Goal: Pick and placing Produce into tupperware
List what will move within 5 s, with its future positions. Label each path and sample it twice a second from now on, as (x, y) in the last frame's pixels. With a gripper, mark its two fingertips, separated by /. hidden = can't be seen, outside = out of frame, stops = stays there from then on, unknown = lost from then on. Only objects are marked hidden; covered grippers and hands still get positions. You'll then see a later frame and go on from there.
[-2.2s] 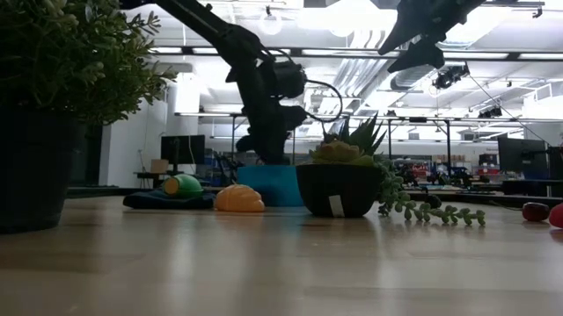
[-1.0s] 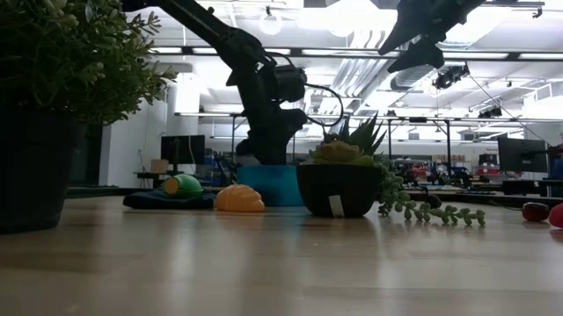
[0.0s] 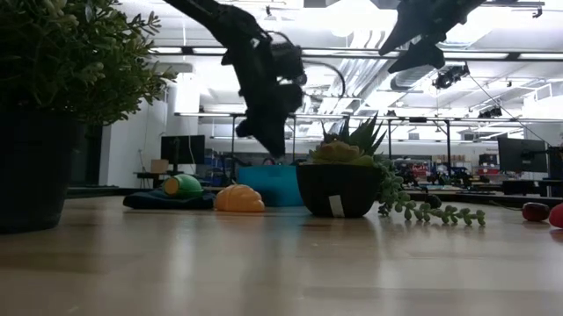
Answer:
robot's left gripper: (277, 149)/(281, 147) (250, 127)/(255, 125) (231, 119)/(235, 117) (220, 73)/(225, 71) (187, 57)/(192, 56) (155, 35)/(161, 33) (146, 36)/(160, 33) (144, 94)/(166, 91) (148, 127)/(171, 124) (168, 141)/(193, 136) (172, 160)/(196, 156)
robot's right gripper: (379, 56)/(388, 73) (379, 56)/(388, 72) (377, 59)/(385, 75) (371, 61)/(379, 77) (369, 59)/(377, 75) (370, 56)/(376, 73) (371, 50)/(373, 68) (371, 50)/(373, 67) (371, 47)/(373, 66) stops

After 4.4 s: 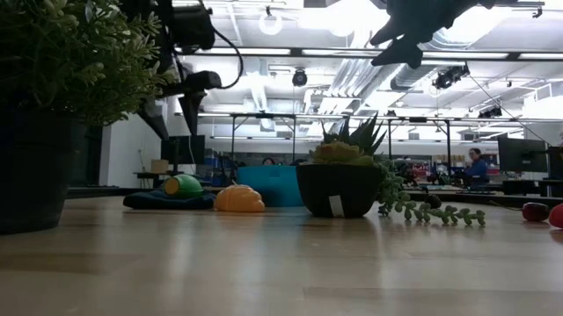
green toy fruit piece with orange end: (182, 186) (183, 186) (185, 186) (186, 186) (186, 186) (187, 186) (201, 172) (202, 134) (203, 96) (206, 58) (215, 20)
robot's left gripper: (166, 134)/(192, 128) (173, 156)/(197, 151) (171, 172)/(196, 169) (170, 187)/(195, 185) (173, 187)/(193, 186) (175, 187)/(195, 186) (188, 172)/(207, 169) (199, 144)/(215, 142) (199, 105)/(214, 100) (192, 60)/(207, 50) (212, 21)/(222, 8)

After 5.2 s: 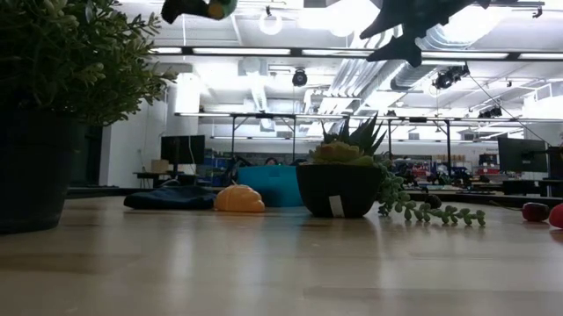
green toy fruit piece with orange end: (222, 5) (225, 1) hidden hidden hidden hidden (267, 32) (275, 38) (283, 62) (285, 80) (289, 99)
robot's left gripper: (219, 8)/outside outside outside outside (240, 2)/outside (260, 28)/(266, 13) (265, 35)/(271, 21) (273, 40)/(280, 28) (279, 67)/(287, 56) (277, 85)/(285, 75) (281, 101)/(291, 92)

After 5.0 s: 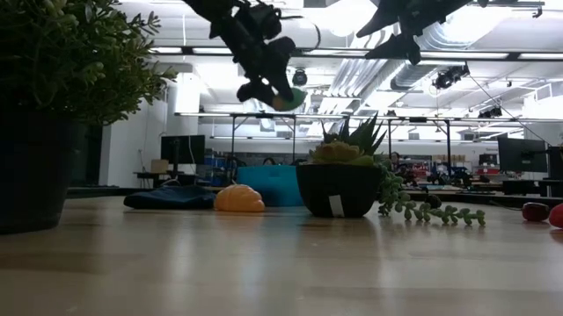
green toy fruit piece with orange end: (289, 99) (289, 124) (289, 149) hidden hidden hidden hidden hidden hidden hidden hidden
robot's left gripper: (281, 101)/(291, 92) (285, 124)/(294, 115) (284, 147)/(294, 139) (283, 168)/(293, 161) (279, 172)/(289, 167) (278, 172)/(288, 168) (276, 172)/(290, 167) (280, 171)/(289, 166) (283, 169)/(286, 167) (287, 157)/(287, 157) (288, 117)/(288, 117)
robot's right gripper: (356, 38)/(364, 58) (357, 39)/(364, 59) (357, 40)/(365, 59) (357, 40)/(365, 59) (358, 41)/(366, 60) (358, 41)/(365, 60) (358, 42)/(366, 61) (361, 47)/(369, 65) (361, 47)/(369, 65) (361, 48)/(369, 65) (369, 62)/(378, 76)

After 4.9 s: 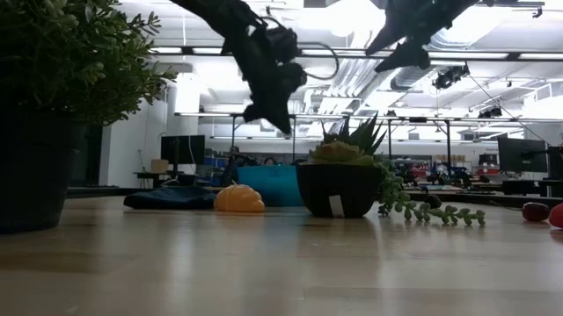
robot's left gripper: (288, 125)/(288, 125) (279, 94)/(279, 94) (269, 55)/(269, 55) (251, 46)/(251, 46) (242, 66)/(242, 66) (228, 82)/(228, 82) (220, 93)/(220, 93) stops
robot's right gripper: (365, 56)/(374, 71) (383, 89)/(394, 103) (398, 91)/(409, 106) (417, 109)/(431, 127) (433, 114)/(447, 132) (444, 126)/(462, 143) (445, 127)/(465, 146) (444, 143)/(468, 157) (443, 152)/(468, 159) (433, 163)/(457, 167) (427, 178)/(451, 181)

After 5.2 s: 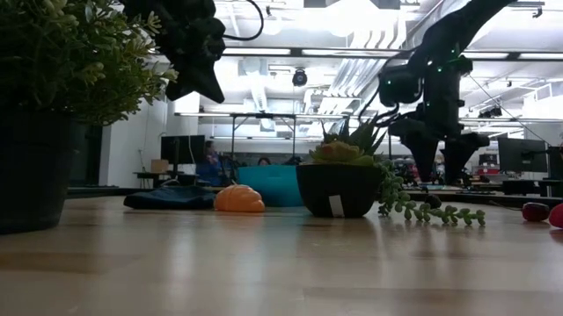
small dark toy cherry: (432, 202) (432, 202) (432, 202) (432, 202) (432, 202) (432, 202) (432, 202) (424, 198) (404, 188) (384, 178) hidden
robot's right gripper: (426, 183)/(449, 186) (423, 192)/(445, 194) (422, 204)/(445, 205) (422, 204)/(445, 206) (425, 204)/(444, 206) (426, 204)/(442, 205) (427, 204)/(441, 205) (427, 204)/(438, 205) (420, 201)/(430, 203) (382, 176)/(391, 179) (350, 144)/(358, 149)

